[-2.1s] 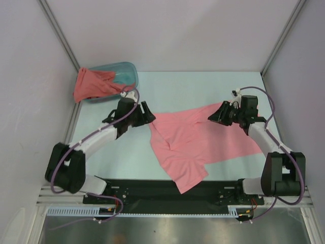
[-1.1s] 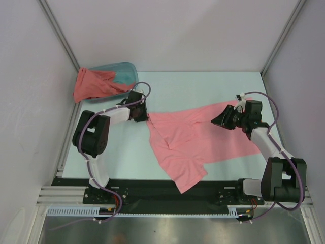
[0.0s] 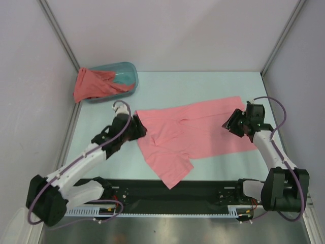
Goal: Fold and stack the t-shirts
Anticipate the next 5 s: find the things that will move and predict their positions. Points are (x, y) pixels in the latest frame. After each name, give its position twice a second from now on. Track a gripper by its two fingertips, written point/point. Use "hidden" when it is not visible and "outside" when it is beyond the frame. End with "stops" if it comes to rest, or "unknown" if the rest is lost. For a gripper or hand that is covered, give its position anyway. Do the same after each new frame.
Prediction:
robot's left gripper: (136, 132)/(146, 129) (155, 175)/(163, 173) (162, 182)/(168, 180) (169, 182)/(169, 182) (172, 175)/(172, 175) (171, 175)/(171, 175) (171, 173)/(171, 173) (171, 170)/(171, 170) (170, 163)/(170, 163) (167, 162)/(167, 162) (159, 146)/(159, 146)
robot's right gripper: (223, 126)/(230, 130) (223, 130)/(229, 134) (222, 133)/(229, 137) (228, 132)/(235, 138) (254, 140)/(258, 148) (260, 147)/(262, 151) (259, 146)/(261, 151) (261, 147)/(261, 147) (261, 144)/(261, 144) (264, 146)/(264, 146) (258, 132)/(258, 132)

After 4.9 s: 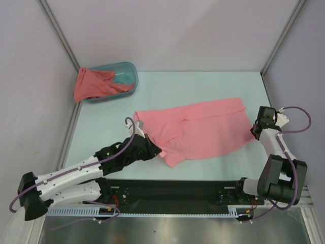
pink t-shirt: (193, 131) (194, 124) (194, 123) stops
robot's left gripper: (160, 149)/(160, 149) (151, 132)/(151, 132) (151, 125)/(151, 125) (152, 117)/(152, 117) (151, 117)/(151, 117) (150, 115)/(150, 115) (143, 117)/(149, 114) (143, 126)/(148, 124) (150, 139)/(153, 138) (149, 142)/(152, 141) (149, 142)/(152, 141)
robot's right gripper: (259, 135)/(259, 135) (256, 121)/(256, 121) (253, 112)/(253, 112) (251, 112)/(251, 112) (250, 113)/(250, 113) (250, 113)/(250, 113) (249, 106)/(254, 111) (230, 103)/(240, 107) (195, 125)/(195, 125) (186, 126)/(186, 126) (187, 122)/(187, 122)

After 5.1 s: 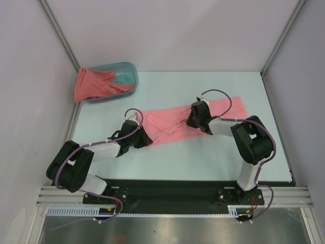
robot's left gripper: (149, 142)/(152, 141) (147, 144)/(150, 142) (162, 126)/(165, 125) (172, 126)/(173, 126) (174, 128)/(176, 128) (175, 128)/(177, 128) (176, 126)/(179, 126) (176, 128)/(178, 128) (161, 132)/(166, 131) (150, 140)/(155, 138) (143, 141)/(148, 139)
robot's right gripper: (187, 122)/(187, 122) (189, 122)/(189, 122) (183, 124)/(183, 124) (180, 128)/(180, 128) (183, 130)/(183, 130) (184, 125)/(184, 125) (183, 123)/(183, 123) (187, 122)/(187, 122) (218, 116)/(220, 117) (233, 122)/(234, 124) (242, 122)/(246, 126)

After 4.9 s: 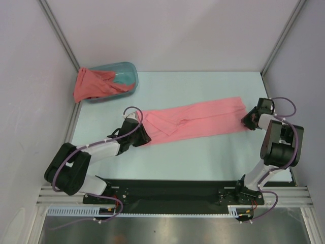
pink t-shirt: (192, 121) (192, 121) (192, 121) (192, 121) (192, 121) (192, 121) (193, 122) (199, 121) (197, 118) (190, 119) (181, 123)
robot's left gripper: (145, 140)/(150, 139) (130, 148)/(140, 141) (139, 150)/(144, 143) (142, 147)/(143, 145) (141, 144)/(141, 144) (141, 139)/(141, 139) (144, 133)/(144, 133) (155, 111)/(155, 111) (163, 89)/(163, 89) (151, 80)/(152, 79) (148, 87)/(152, 85)
robot's right gripper: (243, 122)/(245, 125) (222, 113)/(234, 118) (188, 101)/(198, 100) (234, 120)/(243, 128) (248, 125)/(253, 134) (249, 126)/(251, 129) (244, 136)/(244, 136) (236, 148)/(236, 148) (223, 157)/(223, 157) (198, 165)/(198, 165) (174, 171)/(174, 171)

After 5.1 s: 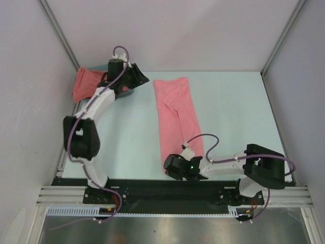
pink t-shirt: (179, 124) (174, 132) (174, 132) (174, 132) (174, 132) (174, 132) (174, 132) (174, 132) (174, 130) (174, 128) (174, 127)
teal plastic bin: (109, 82) (109, 82) (109, 82) (109, 82) (109, 82) (109, 82) (109, 82) (109, 82) (107, 84) (104, 87) (103, 89)
robot's left gripper: (143, 83)/(148, 80) (133, 117)/(139, 116) (145, 158)/(151, 157) (150, 165)/(157, 164) (147, 139)/(157, 138) (153, 103)/(161, 100) (153, 90)/(159, 86) (160, 86)/(160, 86) (159, 79)/(160, 78) (140, 91)/(147, 87) (165, 139)/(172, 140)
robot's right gripper: (167, 173)/(167, 173) (151, 183)/(163, 181) (189, 169)/(197, 169) (195, 173)/(202, 174) (197, 142)/(207, 146) (192, 102)/(198, 105) (191, 90)/(195, 93) (189, 89)/(189, 89) (189, 82)/(190, 83) (204, 92)/(212, 96) (194, 135)/(204, 136)

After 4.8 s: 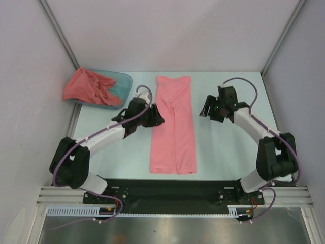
robot's left gripper: (157, 122)/(164, 121) (175, 164)/(179, 165) (177, 170)/(183, 170) (179, 171)/(179, 171) (176, 169)/(176, 169) (172, 172)/(172, 172) (172, 172)/(172, 172) (173, 172)/(173, 172) (175, 172)/(175, 172) (166, 166)/(174, 167) (144, 171)/(152, 170)
robot's right gripper: (200, 115)/(210, 119) (197, 160)/(204, 161) (198, 164)/(205, 166) (197, 165)/(204, 166) (196, 166)/(203, 166) (194, 166)/(202, 167) (188, 170)/(196, 170) (190, 171)/(190, 171) (193, 172)/(193, 172) stops

